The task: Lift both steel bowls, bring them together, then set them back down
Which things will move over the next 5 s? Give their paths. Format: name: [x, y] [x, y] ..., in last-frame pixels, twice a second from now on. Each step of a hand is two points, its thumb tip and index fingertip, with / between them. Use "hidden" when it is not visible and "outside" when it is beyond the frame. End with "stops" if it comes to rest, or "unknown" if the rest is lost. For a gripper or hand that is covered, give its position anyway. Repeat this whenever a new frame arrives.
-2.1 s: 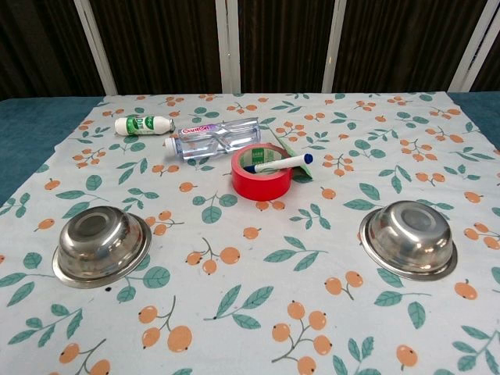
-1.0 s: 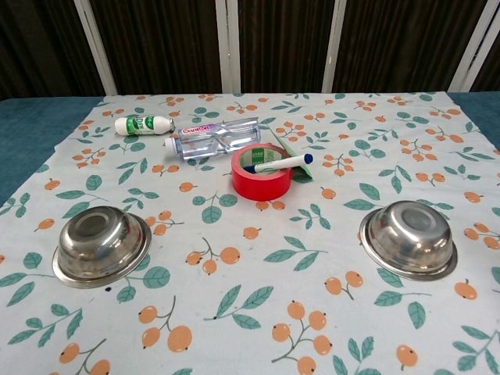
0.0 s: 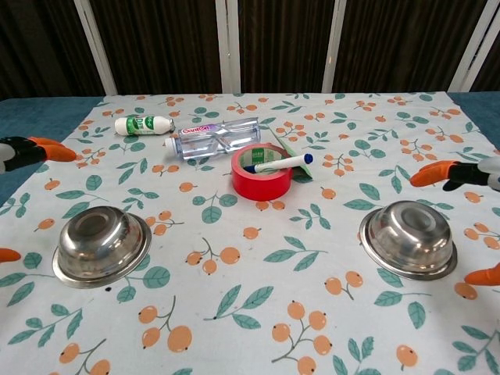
steel bowl: [102, 247] [102, 247] [102, 246] [103, 244] [105, 240] [106, 235] [104, 220] [87, 189] [58, 146] [41, 118] [37, 102]
steel bowl: [409, 241] [409, 241] [409, 241] [410, 241] [415, 245] [420, 248] [429, 252] [429, 252] [429, 252] [427, 252] [422, 253]
left robot hand: [20, 256]/[76, 157] [66, 267]/[115, 179] [84, 277]/[131, 192] [86, 274]/[133, 190] [88, 270]/[132, 187] [89, 267]/[132, 183] [87, 253]/[130, 166] [67, 226]/[112, 131] [40, 187]/[84, 80] [20, 162]/[63, 46] [19, 149]/[57, 28]
right robot hand: [466, 279]/[411, 182] [445, 280]/[395, 190] [426, 278]/[381, 197] [396, 277]/[359, 201] [391, 277]/[354, 204] [399, 274]/[363, 206] [411, 271]/[376, 205] [430, 260]/[394, 195] [445, 270]/[408, 206] [440, 279]/[403, 213] [432, 281]/[397, 214]

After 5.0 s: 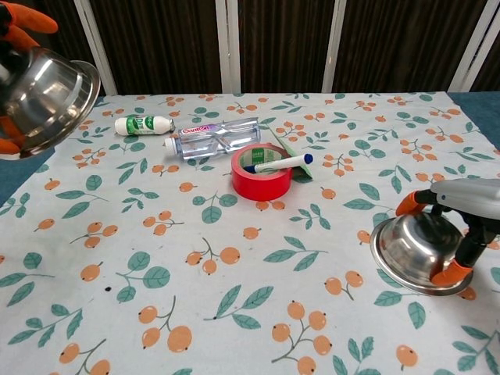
steel bowl: [37, 102] [37, 60] [33, 40] [9, 18] [30, 15] [74, 21] [116, 32] [139, 32] [155, 35] [141, 31] [98, 21]
steel bowl: [422, 253] [416, 239] [414, 172] [434, 63] [437, 16] [403, 13] [354, 18] [317, 20] [277, 22] [274, 28] [304, 26]
left robot hand: [19, 149]/[57, 28] [27, 116]/[55, 0] [34, 98]/[49, 0] [12, 61]/[21, 0] [33, 57]/[44, 0] [80, 67]/[88, 0] [128, 86]/[132, 0] [154, 88]/[155, 0] [175, 96]/[172, 0] [161, 91]/[153, 0] [116, 79]/[107, 0]
right robot hand: [432, 281]/[397, 214] [427, 266]/[394, 199] [421, 197]/[402, 130] [436, 79]/[438, 22] [444, 11]/[442, 0] [418, 3]/[408, 0] [367, 5]/[359, 0] [317, 2]/[318, 0] [272, 1]/[278, 0] [273, 6]/[280, 0] [309, 9]/[315, 0]

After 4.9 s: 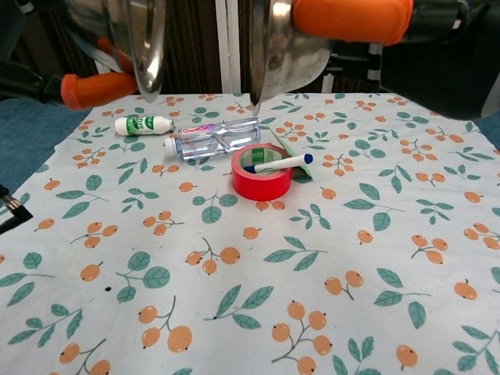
steel bowl: [117, 25] [71, 15] [98, 16] [142, 27] [141, 12] [51, 4] [87, 52] [87, 112] [84, 167] [95, 197] [111, 227]
steel bowl: [287, 35] [322, 8] [284, 12] [230, 31] [211, 45] [307, 37] [378, 88] [421, 141] [430, 177] [399, 211] [402, 229]
left robot hand: [137, 82]/[125, 0] [87, 73]/[80, 0] [115, 76]/[105, 0] [171, 97]/[152, 0] [176, 75]/[148, 0] [82, 61]/[62, 0] [91, 119]/[109, 0] [68, 160]/[107, 47] [59, 204]/[110, 118] [70, 231]/[122, 151] [78, 245]/[133, 166]
right robot hand: [293, 13]/[297, 0] [326, 0]/[336, 0] [293, 0]/[297, 0] [225, 0]/[234, 0] [189, 20]/[215, 0] [307, 25]/[312, 0] [384, 123]/[385, 32] [445, 180]/[390, 90] [464, 215]/[392, 129] [431, 246]/[363, 168] [432, 261]/[366, 190]

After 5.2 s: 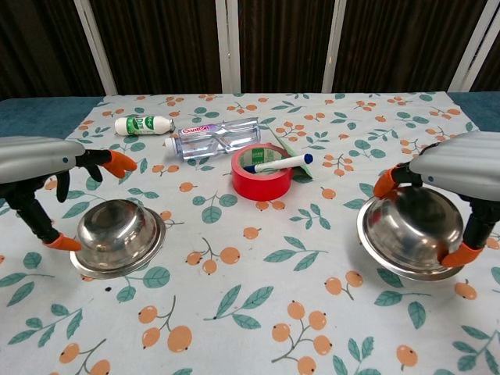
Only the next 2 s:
steel bowl: [412, 232] [414, 241] [413, 248] stops
left robot hand: [80, 247]/[136, 167] [91, 246]/[149, 158] [63, 232]/[123, 132] [15, 220]/[76, 108] outside
right robot hand: [442, 262]/[375, 195] [456, 267]/[385, 195] [462, 254]/[395, 177] [459, 227]/[402, 149] outside

